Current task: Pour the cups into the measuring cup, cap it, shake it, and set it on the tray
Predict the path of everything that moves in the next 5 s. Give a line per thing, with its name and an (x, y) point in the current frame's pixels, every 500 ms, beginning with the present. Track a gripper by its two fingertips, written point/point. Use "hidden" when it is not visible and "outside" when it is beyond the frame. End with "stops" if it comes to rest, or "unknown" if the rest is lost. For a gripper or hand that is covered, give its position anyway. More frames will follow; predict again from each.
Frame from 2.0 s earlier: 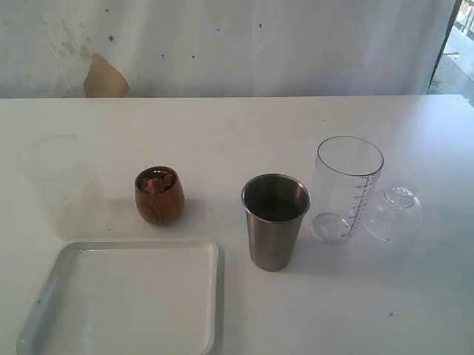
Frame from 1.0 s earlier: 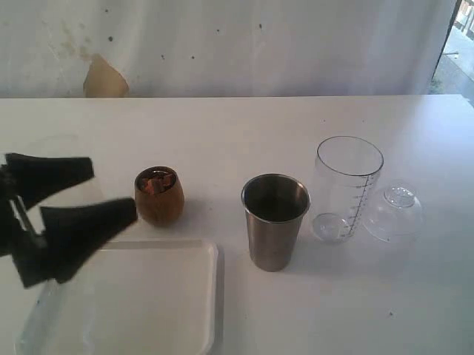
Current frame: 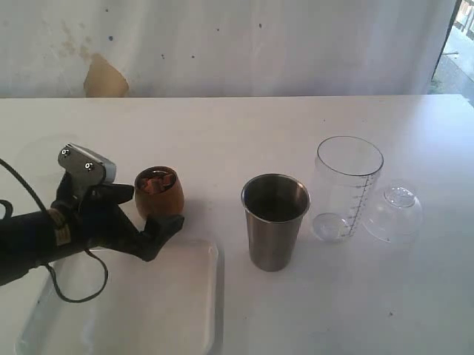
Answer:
brown wooden cup: (159, 196) (159, 196) (159, 196) (159, 196) (159, 196) (159, 193) (183, 83) (285, 76) (316, 80) (331, 85) (336, 92)
brown pieces and gold coins: (157, 185) (157, 185) (157, 185) (157, 185) (157, 185) (158, 183) (179, 73) hidden hidden hidden hidden
robot's left gripper: (135, 192)/(182, 220) (138, 191)/(183, 218) (148, 186)/(191, 212) (149, 183)/(193, 207) (148, 183)/(193, 205) (157, 185)/(190, 201) (180, 88)/(216, 99) (276, 73)/(312, 99) (305, 78)/(340, 108) (322, 65)/(351, 105) (329, 72)/(344, 120)

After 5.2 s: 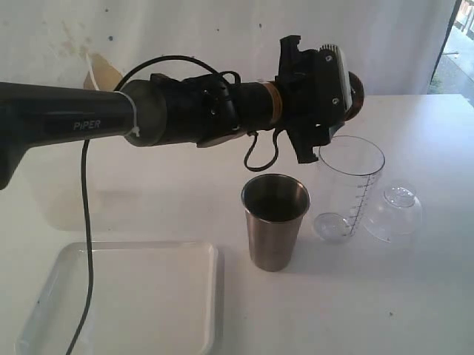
brown wooden cup: (338, 95) (343, 98) (343, 97) (345, 98) (347, 100) (347, 109) (358, 95) (369, 79) (341, 100) (350, 98) (359, 96)
brown pieces and gold coins: hidden hidden (332, 222) (335, 217) (337, 212) (336, 216) stops
robot's left gripper: (333, 70)/(341, 121) (347, 65)/(340, 117) (351, 66)/(337, 116) (365, 60)/(345, 109) (369, 76)/(340, 119) (372, 82)/(335, 116) (384, 92)/(342, 119) (374, 38)/(364, 93) (368, 74)/(329, 106) (380, 89)/(335, 111) (391, 92)/(344, 113)

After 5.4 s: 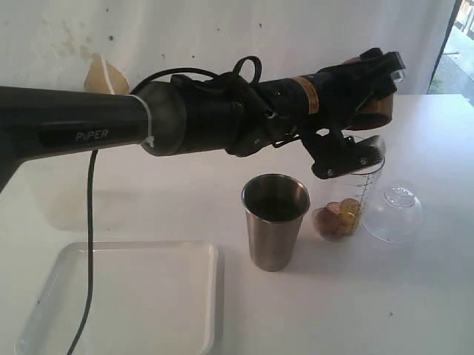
brown wooden cup: (367, 94) (348, 62) (330, 29) (315, 4) hidden hidden hidden hidden (0, 164) (5, 162) (11, 167)
robot's left gripper: (400, 73)/(352, 99) (360, 3)/(353, 62) (245, 4)/(290, 37) (287, 11)/(340, 32) (207, 18)/(258, 44) outside outside outside outside/(19, 164) outside/(27, 156) (16, 166)/(47, 169)

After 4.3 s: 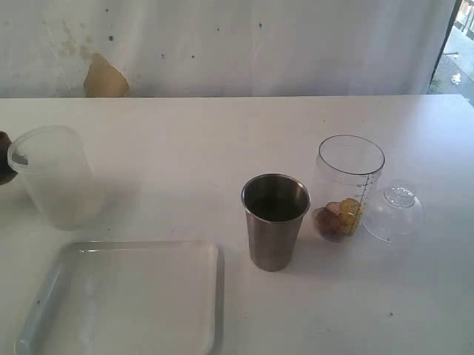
brown wooden cup: (1, 159) (11, 167) stops
robot's left gripper: outside/(23, 161) (16, 166)/(46, 168) (15, 168)/(46, 171) outside/(37, 160) outside/(9, 113) outside outside stops

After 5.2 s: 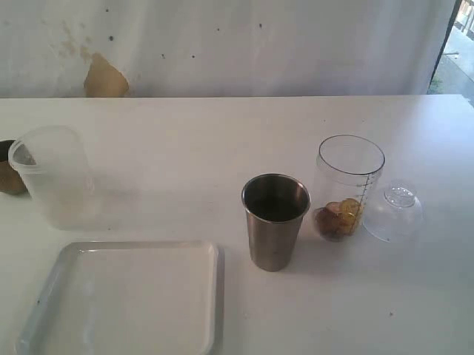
robot's right gripper: outside outside outside outside outside outside outside outside outside outside (403, 143)/outside

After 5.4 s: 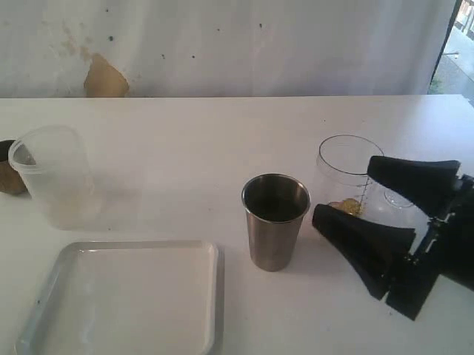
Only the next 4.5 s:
steel cup: (275, 220) (275, 220) (274, 220) (272, 220) (272, 220) (272, 220) (270, 219) (264, 217) (262, 200) (266, 148)
clear measuring cup: (347, 187) (347, 187) (346, 187) (345, 185) (342, 178) (341, 175) stops
brown pieces and gold coins: (338, 219) (338, 219) (338, 219) hidden (332, 208) stops
robot's right gripper: (315, 212)/(366, 164) (289, 256)/(331, 206) (277, 261)/(312, 216) (259, 259)/(292, 215) (256, 257)/(288, 217) (240, 257)/(270, 215) (232, 253)/(262, 209) (236, 245)/(258, 212) (230, 243)/(251, 209) (224, 186)/(250, 153)

